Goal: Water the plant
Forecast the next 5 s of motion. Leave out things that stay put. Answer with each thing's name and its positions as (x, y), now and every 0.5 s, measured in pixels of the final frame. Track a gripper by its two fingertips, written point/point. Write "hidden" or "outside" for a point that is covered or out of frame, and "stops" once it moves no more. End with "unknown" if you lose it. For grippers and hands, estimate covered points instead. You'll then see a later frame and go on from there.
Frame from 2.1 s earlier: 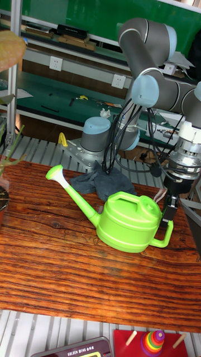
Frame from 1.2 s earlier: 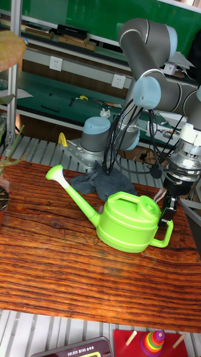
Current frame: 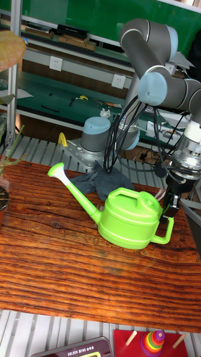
green watering can: (124, 215) (123, 215) (121, 216) (122, 214) (122, 214) (123, 213) (124, 212) (126, 211) (129, 211) (133, 212) (137, 214)
black two-finger gripper: (163, 222)/(163, 217) (162, 220)/(162, 215) (161, 218)/(161, 213) (162, 215)/(162, 210) (161, 211)/(162, 206) (161, 207)/(161, 203) (161, 204)/(161, 200) (161, 201)/(162, 196) (164, 200)/(164, 196) (167, 202)/(167, 197) (174, 211)/(174, 206)

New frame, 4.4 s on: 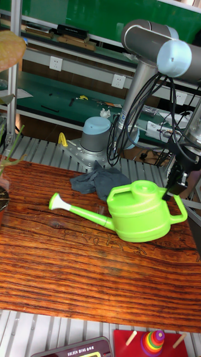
green watering can: (132, 211) (136, 213) (140, 216) (140, 216) (139, 216) (136, 216) (136, 218) (135, 219) (134, 220) (133, 219) (133, 219)
black two-finger gripper: (166, 200)/(166, 195) (173, 209)/(173, 204) (180, 218)/(179, 213) (180, 222)/(180, 217) (180, 225)/(180, 220) (177, 226)/(177, 221) (176, 226)/(176, 219) (175, 226)/(175, 217) (174, 225)/(174, 214) (172, 222)/(172, 211) (169, 218)/(169, 207)

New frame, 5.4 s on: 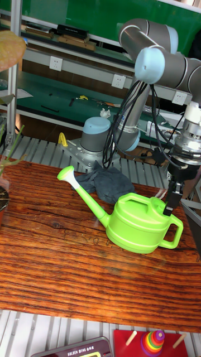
green watering can: (133, 219) (133, 219) (133, 219) (133, 219) (132, 219) (132, 220) (132, 220) (132, 220) (132, 217) (131, 214) (129, 210)
black two-finger gripper: (167, 215)/(166, 204) (160, 212)/(160, 201) (154, 210)/(154, 199) (148, 208)/(148, 198) (144, 208)/(145, 201) (143, 208)/(144, 202) (143, 207)/(144, 201) (143, 207)/(144, 201) (143, 204)/(143, 198) (141, 201)/(142, 196) (140, 197)/(140, 192)

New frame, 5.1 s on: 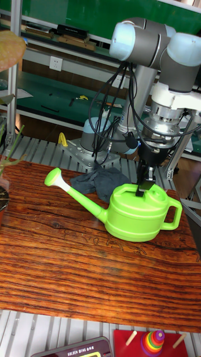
green watering can: (129, 209) (130, 207) (132, 204) (127, 203) (122, 203) (117, 201) (111, 198) (105, 195) (104, 194) (105, 195) (106, 196)
black two-finger gripper: (139, 196)/(140, 191) (141, 193)/(141, 188) (143, 190)/(143, 185) (137, 190)/(138, 185) (131, 189)/(132, 184) (126, 188)/(127, 184) (121, 185)/(122, 181) (116, 182)/(118, 177) stops

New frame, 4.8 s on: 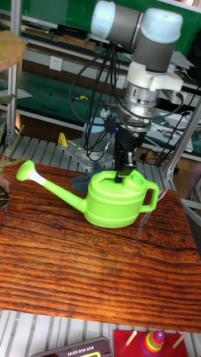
green watering can: (106, 196) (104, 195) (103, 194) (102, 193) (103, 193) (103, 193) (103, 193) (102, 194) (100, 194) (95, 194) (92, 195)
black two-finger gripper: (118, 182)/(119, 177) (115, 180)/(116, 176) (112, 179)/(113, 175) (111, 179)/(111, 174) (110, 178)/(110, 174) (109, 178)/(110, 173) (108, 178)/(109, 173) (108, 178)/(108, 173) (105, 178)/(106, 174) (100, 179)/(101, 174) (97, 179)/(98, 175)

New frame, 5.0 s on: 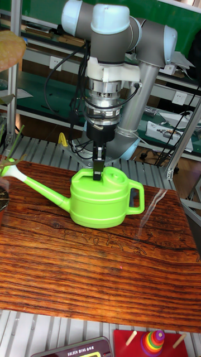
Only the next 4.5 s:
green watering can: (92, 195) (88, 194) (85, 193) (88, 195) (94, 199) (103, 200) (106, 200) (105, 200) (104, 200) (102, 200)
black two-finger gripper: (97, 179)/(98, 175) (94, 179)/(95, 174) (91, 178)/(93, 174) (94, 181)/(96, 176) (100, 185)/(101, 180) (106, 186)/(107, 181) (108, 186)/(109, 181) (107, 186)/(108, 181) (105, 185)/(106, 180) (104, 185)/(105, 180)

